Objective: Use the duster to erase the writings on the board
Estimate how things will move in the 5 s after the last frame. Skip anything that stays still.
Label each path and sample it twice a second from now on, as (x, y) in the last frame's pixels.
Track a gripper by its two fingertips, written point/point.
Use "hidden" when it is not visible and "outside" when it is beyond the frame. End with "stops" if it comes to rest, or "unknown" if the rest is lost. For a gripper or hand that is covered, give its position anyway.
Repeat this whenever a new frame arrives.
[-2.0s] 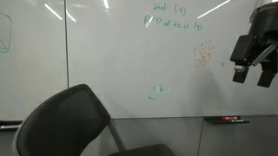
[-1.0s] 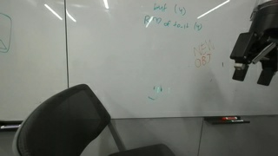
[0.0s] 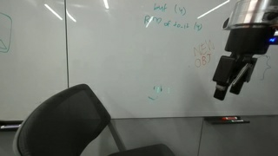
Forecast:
gripper: (233, 93)/(218, 98) (211, 108)/(204, 120) (194, 117)/(193, 133) (183, 129)/(185, 150) (171, 146)/outside outside outside outside outside outside outside

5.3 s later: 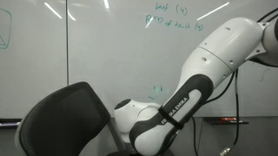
dark whiteboard duster: hidden hidden hidden hidden (143, 139) (145, 124) (150, 108) (154, 101) (157, 97) (158, 96) (156, 99)
gripper: outside outside outside outside (149, 146)/(145, 154) (150, 122)/(145, 129) (154, 107)/(149, 114) (161, 97)/(156, 103) (164, 91)/(160, 97) (164, 94)/(160, 100) (158, 106)/(154, 113)

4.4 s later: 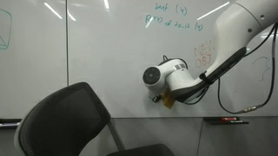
dark whiteboard duster: (159, 95) (156, 98) (154, 101) hidden hidden hidden hidden hidden hidden hidden hidden
gripper: (164, 92)/(160, 98) (159, 104)/(155, 111) (156, 102)/(153, 109) (159, 97)/(156, 103) (164, 98)/(161, 105) (169, 97)/(166, 104) (165, 98)/(162, 105) (156, 101)/(152, 109) (155, 101)/(152, 108) (160, 99)/(157, 106) (166, 95)/(163, 102)

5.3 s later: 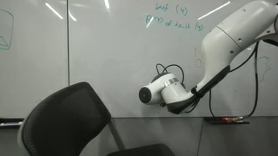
gripper: (171, 92)/(169, 99) (182, 90)/(179, 97) (171, 88)/(168, 95) (160, 92)/(157, 99) (152, 97)/(149, 104) (151, 97)/(149, 105) (157, 96)/(155, 103) (166, 95)/(164, 102) (164, 95)/(161, 102) (158, 93)/(156, 100) (171, 90)/(168, 97)

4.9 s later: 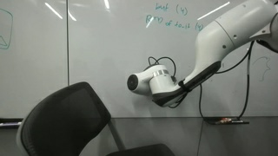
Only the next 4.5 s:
dark whiteboard duster: hidden (177, 101) (176, 114) (176, 120) (174, 134) hidden hidden hidden hidden hidden
gripper: (166, 89)/(163, 97) (182, 97)/(178, 105) (180, 112)/(175, 121) (182, 115)/(176, 125) (180, 130)/(174, 141) outside outside outside outside outside

